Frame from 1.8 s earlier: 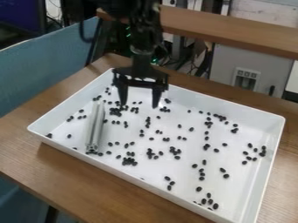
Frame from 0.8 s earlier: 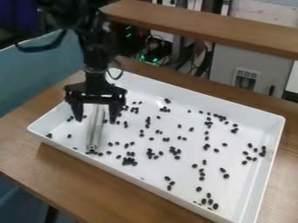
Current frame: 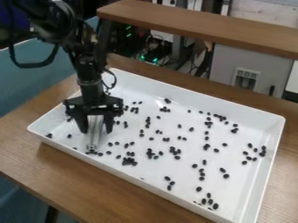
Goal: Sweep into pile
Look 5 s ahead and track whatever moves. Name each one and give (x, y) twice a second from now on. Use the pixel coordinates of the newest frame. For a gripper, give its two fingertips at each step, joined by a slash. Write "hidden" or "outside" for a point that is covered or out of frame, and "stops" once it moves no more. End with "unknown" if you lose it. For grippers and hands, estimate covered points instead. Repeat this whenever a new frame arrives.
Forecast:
silver aluminum bar: (95, 126) (98, 128) (149, 133) (216, 146) (214, 145) (195, 139) (176, 134) (129, 118) (123, 106) (136, 104) (185, 140)
black beans: (159, 139) (159, 139) (160, 139) (161, 139) (158, 138) (154, 137) (150, 136) (135, 131) (125, 129) (119, 128) (119, 128)
black robot gripper: (85, 133)/(109, 133) (89, 132)/(107, 134) (142, 136)/(158, 139) (208, 148)/(226, 153) (207, 147)/(224, 152) (187, 141)/(204, 146) (168, 135)/(183, 139) (120, 120)/(136, 123) (115, 107)/(131, 110) (129, 104)/(145, 107) (177, 140)/(196, 144)

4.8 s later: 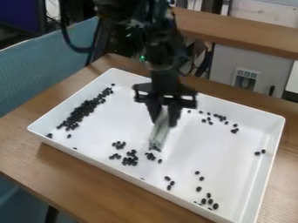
silver aluminum bar: (162, 124) (220, 165) (231, 180) (214, 177) (187, 161) (140, 135) (105, 118) (109, 112) (139, 110) (204, 131) (245, 150)
black beans: (119, 128) (119, 128) (119, 128) (118, 128) (116, 127) (111, 124) (107, 121) stops
black robot gripper: (155, 123)/(172, 127) (210, 164)/(231, 169) (221, 181)/(242, 188) (205, 176)/(224, 183) (181, 159)/(197, 167) (133, 133)/(147, 140) (99, 115)/(113, 122) (101, 108)/(116, 115) (134, 107)/(149, 113) (197, 130)/(214, 136) (237, 150)/(256, 157)

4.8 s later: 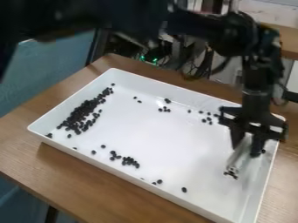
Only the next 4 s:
silver aluminum bar: (243, 149) (249, 151) (239, 147) (206, 133) (173, 119) (130, 110) (107, 106) (114, 108) (114, 108)
black beans: (106, 121) (106, 121) (105, 120) (103, 120) (101, 119) (96, 118) (93, 117) stops
black robot gripper: (235, 149)/(254, 156) (240, 151)/(259, 158) (230, 146)/(248, 153) (197, 133)/(214, 138) (164, 120)/(180, 123) (120, 112)/(137, 115) (95, 108)/(116, 112) (100, 107)/(129, 113) (109, 101)/(139, 107)

